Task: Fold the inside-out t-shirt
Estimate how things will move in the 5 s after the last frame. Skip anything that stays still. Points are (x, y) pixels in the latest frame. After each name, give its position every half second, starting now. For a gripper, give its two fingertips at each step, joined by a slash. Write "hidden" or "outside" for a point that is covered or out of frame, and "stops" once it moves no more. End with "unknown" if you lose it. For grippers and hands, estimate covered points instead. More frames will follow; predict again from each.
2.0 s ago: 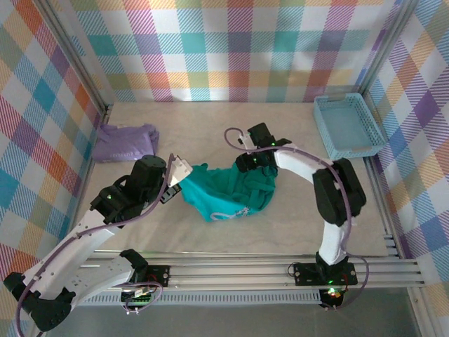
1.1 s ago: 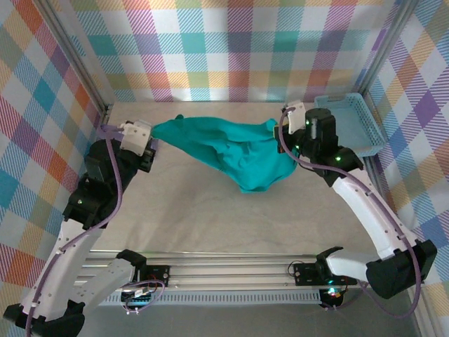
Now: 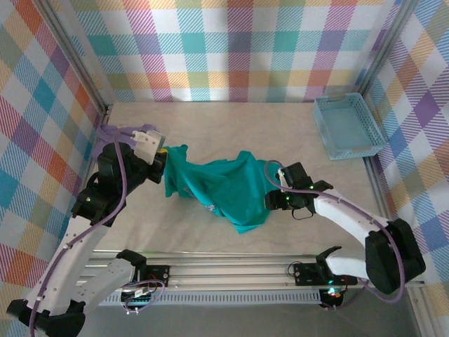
teal t-shirt: (230, 185) (229, 185) (223, 168) (222, 173) (221, 177) stops
robot's left gripper: (164, 149)/(164, 149) (161, 150)/(161, 150) (127, 127)/(127, 127) (140, 131)/(140, 131) (155, 144)/(155, 144) (156, 146)/(156, 146) (155, 148)/(155, 148) (154, 150)/(154, 150) (155, 151)/(155, 151) (155, 151)/(155, 151) (150, 149)/(150, 149)
robot's right gripper: (269, 202)/(283, 201) (278, 193)/(278, 193) (297, 127)/(297, 127) (295, 114)/(296, 114) (274, 153)/(284, 154) (246, 187)/(260, 185) (256, 184)/(263, 183) (272, 187)/(272, 187) (256, 180)/(267, 183) (261, 183)/(262, 183) (275, 138)/(276, 138)

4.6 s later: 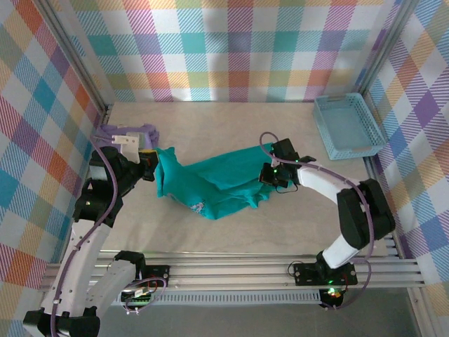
teal t-shirt: (220, 179) (221, 178) (222, 178) (204, 147) (214, 166) (226, 178) stops
robot's left gripper: (155, 151)/(155, 151) (144, 147)/(144, 147) (136, 143)/(136, 143) (83, 115)/(83, 115) (73, 93)/(74, 93) (154, 90)/(156, 90) (157, 118)/(171, 113) (169, 190)/(183, 184) (164, 201)/(179, 195) (159, 215)/(175, 208) (163, 247)/(176, 243)
robot's right gripper: (261, 179)/(262, 179) (281, 130)/(281, 130) (281, 141)/(281, 141) (328, 105)/(328, 104) (357, 112)/(358, 111) (305, 98)/(306, 98) (298, 122)/(308, 123) (286, 200)/(298, 202) (300, 209)/(311, 214) (304, 215)/(306, 216) (301, 208)/(302, 208)

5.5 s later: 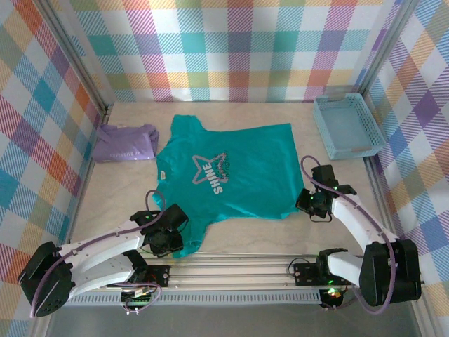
teal t-shirt: (226, 176) (225, 171) (208, 146) (207, 142) (212, 145) (217, 147) (221, 168) (224, 175) (225, 173) stops
robot's left gripper: (171, 251)/(177, 248) (171, 222)/(171, 222) (99, 116)/(99, 116) (83, 102)/(83, 102) (131, 85)/(131, 85) (77, 100)/(77, 100) (91, 77)/(91, 77) (156, 90)/(156, 90) (176, 117)/(188, 115) (178, 173)/(190, 168) (179, 186)/(191, 181)
robot's right gripper: (301, 206)/(301, 207) (302, 200)/(303, 200) (330, 124)/(331, 124) (367, 122)/(368, 122) (338, 112)/(339, 112) (369, 126)/(370, 126) (366, 118)/(367, 118) (305, 105)/(309, 106) (284, 125)/(295, 126) (303, 189)/(316, 194) (303, 204)/(313, 210)

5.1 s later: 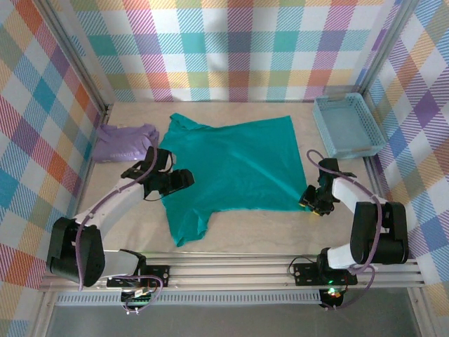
teal t-shirt: (226, 171) (226, 171) (226, 171) (226, 171) (225, 171) (228, 173) (231, 169) (232, 165) stops
robot's left gripper: (179, 186)/(191, 181) (174, 193)/(187, 189) (168, 234)/(182, 230) (172, 242)/(181, 240) (173, 241)/(173, 241) (165, 229)/(166, 229) (162, 198)/(162, 197) (167, 173)/(167, 173) (169, 168)/(170, 167) (158, 165)/(168, 158) (176, 188)/(181, 184)
robot's right gripper: (303, 204)/(312, 210) (310, 206)/(311, 207) (311, 202)/(311, 202) (310, 200)/(310, 200) (310, 199)/(311, 199) (316, 205)/(316, 205) (316, 190)/(317, 191) (311, 178)/(312, 179) (303, 169)/(309, 172) (302, 158)/(314, 162) (224, 184)/(233, 178)

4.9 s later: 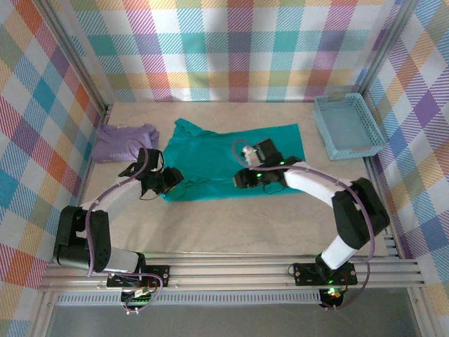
robot's left gripper: (175, 184)/(181, 179) (175, 192)/(178, 190) (175, 193)/(177, 190) (174, 192)/(178, 189) (168, 184)/(174, 179) (169, 170)/(174, 165) (174, 162)/(175, 161) (175, 157)/(175, 157) stops
robot's right gripper: (238, 180)/(247, 177) (192, 186)/(199, 173) (193, 174)/(194, 172) (206, 153)/(212, 151) (214, 161)/(222, 157) (192, 165)/(200, 161) (200, 165)/(202, 164) (204, 164)/(204, 163) (197, 164)/(203, 161) (196, 166)/(201, 164) (200, 165)/(200, 165)

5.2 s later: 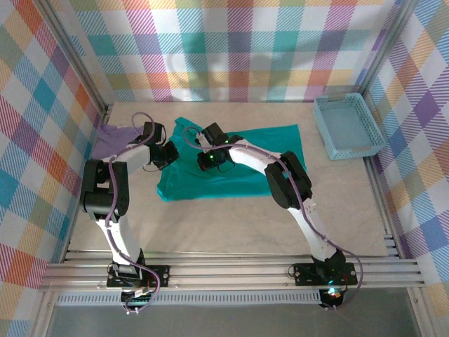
teal t-shirt: (232, 164) (232, 163) (232, 163) (232, 163) (232, 163) (232, 163) (232, 162) (232, 164) (230, 173) (228, 181) (227, 188)
robot's left gripper: (175, 158)/(175, 158) (175, 158)/(175, 158) (174, 160)/(178, 157) (169, 156)/(176, 150) (172, 184)/(174, 182) (171, 184)/(175, 181) (176, 176)/(183, 171) (179, 188)/(185, 184) (168, 210)/(175, 204) (169, 171)/(179, 164) (172, 163)/(182, 157)
robot's right gripper: (201, 164)/(201, 164) (204, 159)/(204, 159) (209, 157)/(212, 157) (203, 161)/(209, 160) (193, 167)/(196, 167) (207, 162)/(213, 163) (275, 165)/(283, 167) (288, 188)/(295, 191) (295, 199)/(303, 204) (292, 148)/(302, 151) (289, 141)/(297, 144)

